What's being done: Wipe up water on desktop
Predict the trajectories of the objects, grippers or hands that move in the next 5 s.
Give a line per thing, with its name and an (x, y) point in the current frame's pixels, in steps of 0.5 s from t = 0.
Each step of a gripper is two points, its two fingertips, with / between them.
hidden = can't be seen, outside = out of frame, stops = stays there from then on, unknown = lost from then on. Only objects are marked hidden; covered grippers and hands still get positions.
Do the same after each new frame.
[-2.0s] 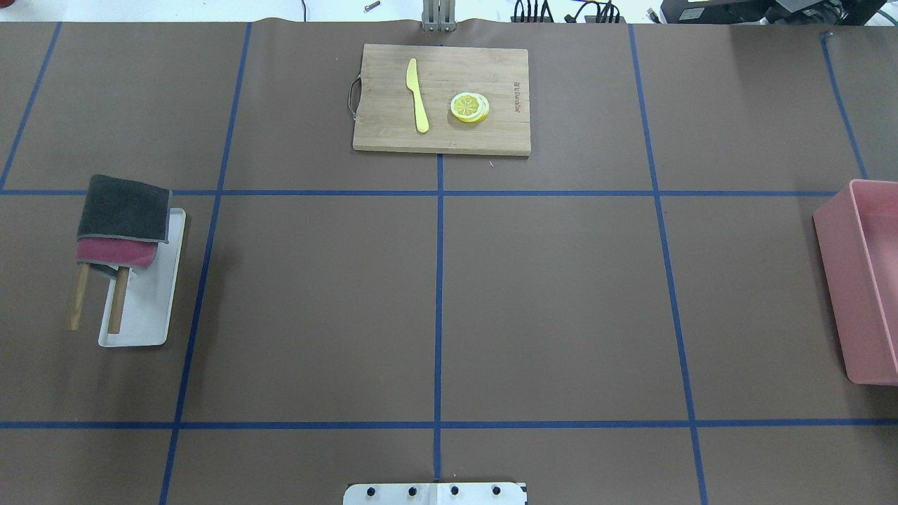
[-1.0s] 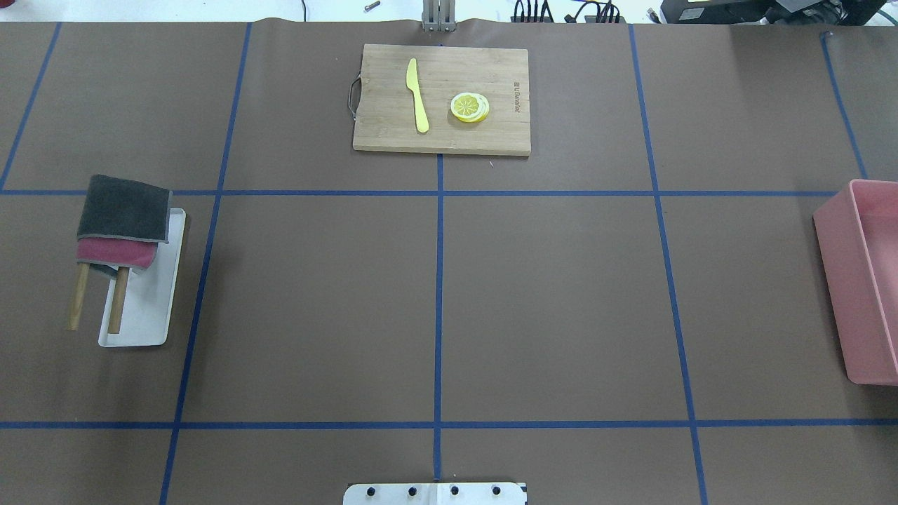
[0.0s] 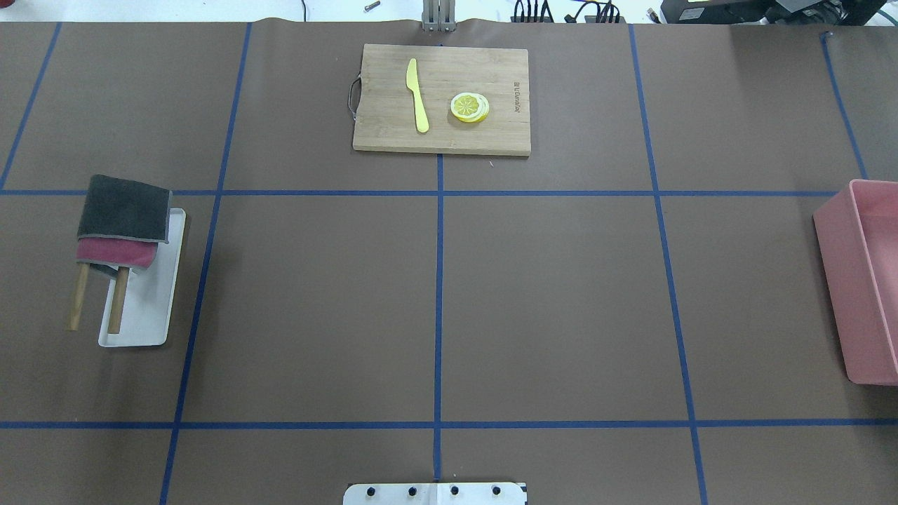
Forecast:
robot's left gripper: outside outside outside outside outside outside outside/(20, 142) (38, 192)/(86, 177) (60, 204)/(101, 192) (77, 210)/(103, 203) (80, 211)/(103, 205)

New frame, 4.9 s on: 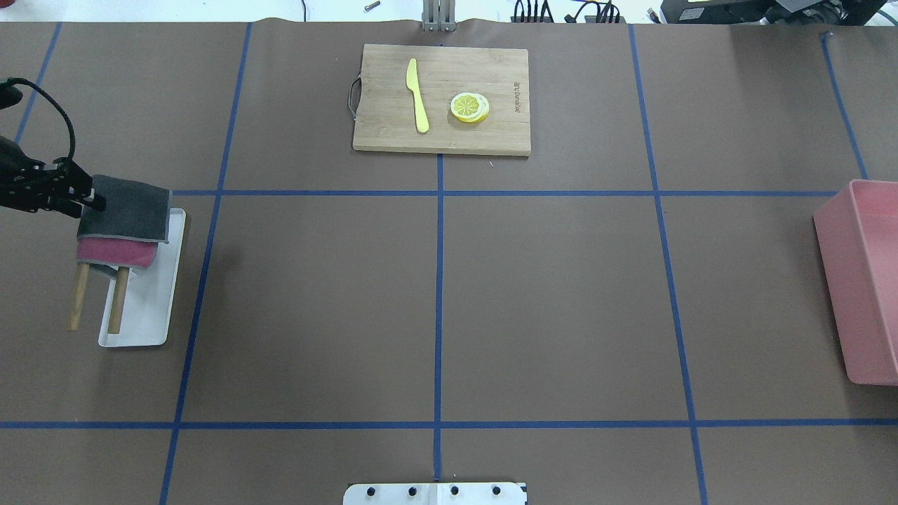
grey and pink cloth: (122, 223) (122, 223) (121, 222) (101, 213) (62, 193) (76, 176) (143, 159) (211, 142) (314, 183) (394, 213) (438, 239)
robot's left gripper: (79, 211)/(103, 205) (79, 212)/(102, 206) (84, 212)/(97, 209) (91, 212)/(92, 211) (48, 188)/(49, 187) (15, 132)/(16, 130) (77, 86)/(78, 84) (232, 136)/(233, 134) (333, 172)/(334, 170) (379, 184)/(379, 182) (424, 213)/(425, 212)
robot's right gripper: outside outside outside outside outside outside (775, 133)/(813, 113) (648, 156)/(677, 126) (527, 219)/(559, 181) (469, 269)/(502, 225) (457, 288)/(490, 242)

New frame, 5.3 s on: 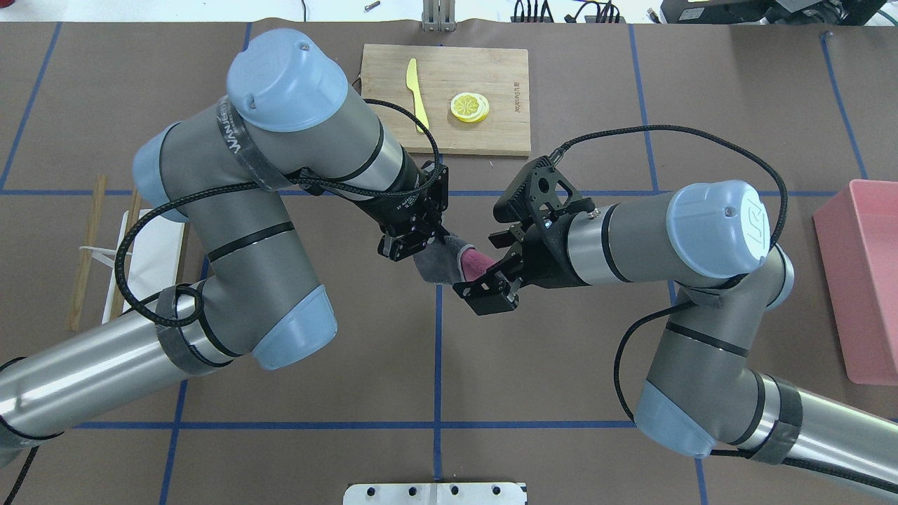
grey and pink cloth: (453, 262) (454, 270) (453, 271) (458, 278) (462, 282) (464, 279) (505, 266) (593, 253) (677, 238) (729, 235) (712, 266)
robot's left gripper: (439, 238)/(440, 236) (442, 247)/(443, 245) (439, 249)/(440, 247) (444, 255)/(445, 253) (446, 259)/(447, 257) (444, 260)/(446, 256) (380, 218)/(410, 172) (245, 152)/(296, 101) (131, 121)/(193, 89) (57, 116)/(126, 99) (2, 110)/(75, 102)
robot's right gripper: (457, 290)/(489, 244) (458, 289)/(490, 244) (456, 286)/(487, 248) (458, 277)/(474, 258) (460, 273)/(471, 261) (466, 267)/(468, 266) (501, 255)/(502, 253) (597, 232)/(599, 231) (703, 211)/(705, 209) (749, 205)/(750, 203) (703, 262)/(704, 260)

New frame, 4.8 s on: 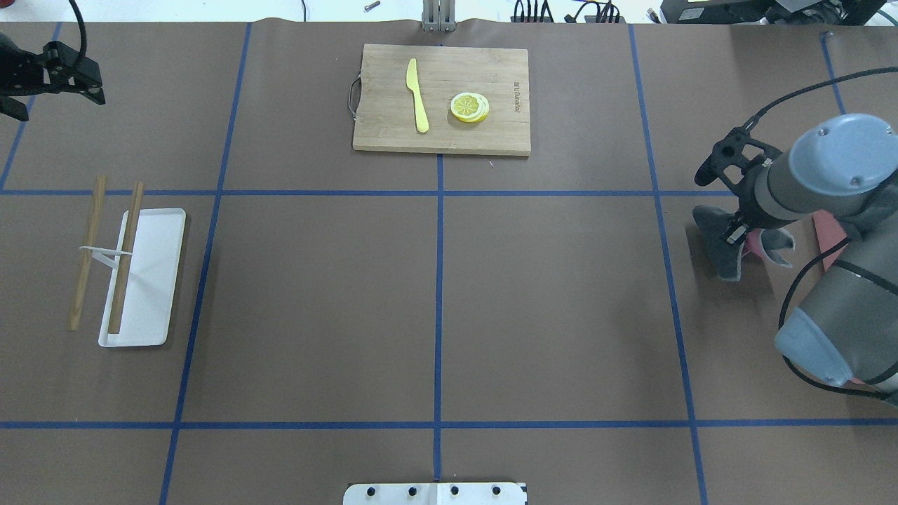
grey and pink cloth: (738, 241) (677, 300) (629, 341) (614, 358) (642, 332) (675, 295) (708, 257) (683, 256) (696, 326) (705, 353) (716, 331)
robot's left gripper: (19, 110)/(90, 98) outside/(68, 101) outside/(62, 97) outside/(66, 98) outside/(43, 116) outside outside outside outside stops
robot's right gripper: (726, 233)/(727, 232) (659, 299)/(660, 298) (579, 360)/(581, 358) (595, 344)/(597, 342) (656, 294)/(658, 292) (715, 252)/(717, 251) (685, 238)/(687, 237) (636, 267)/(638, 265) (668, 332)/(669, 330) (689, 364)/(691, 362) (691, 305)/(692, 303)

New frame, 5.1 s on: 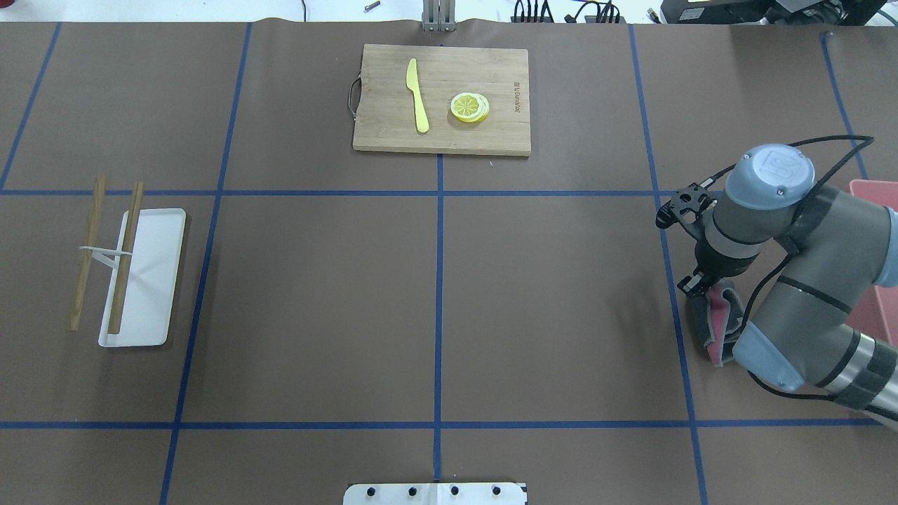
grey and pink cloth: (718, 321) (731, 279) (734, 241) hidden hidden hidden (888, 295) stops
robot's right gripper: (696, 295)/(698, 293) (717, 240)/(719, 238) (733, 189)/(735, 187) (837, 105)/(840, 104) outside outside outside outside outside outside outside

